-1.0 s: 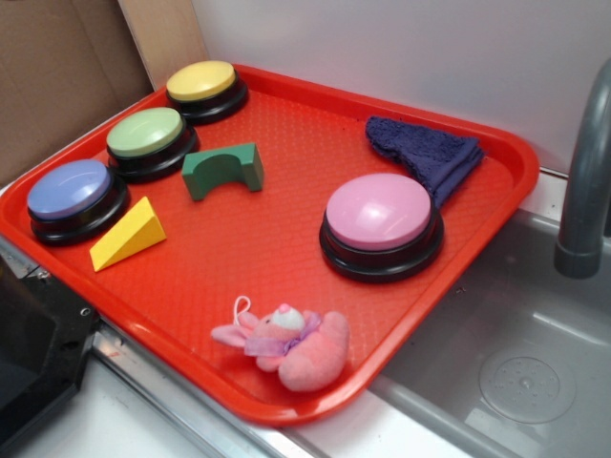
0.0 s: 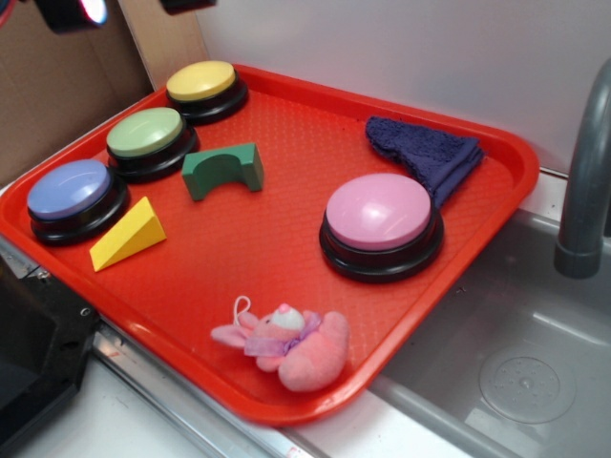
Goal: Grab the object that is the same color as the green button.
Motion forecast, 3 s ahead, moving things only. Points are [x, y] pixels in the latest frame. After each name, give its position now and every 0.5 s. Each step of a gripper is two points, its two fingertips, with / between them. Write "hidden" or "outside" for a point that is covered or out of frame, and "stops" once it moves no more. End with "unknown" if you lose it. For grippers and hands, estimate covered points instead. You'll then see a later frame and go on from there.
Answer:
green arch block: [223, 170] [223, 170] [224, 169] [225, 167] [226, 165] [226, 132] [226, 98]
robot's right gripper: [106, 34]/[192, 15] [201, 108]/[276, 78] [232, 163]/[295, 137] [239, 193]/[299, 167] [248, 187]/[287, 168] [253, 182]/[278, 171] [248, 121]/[279, 115]

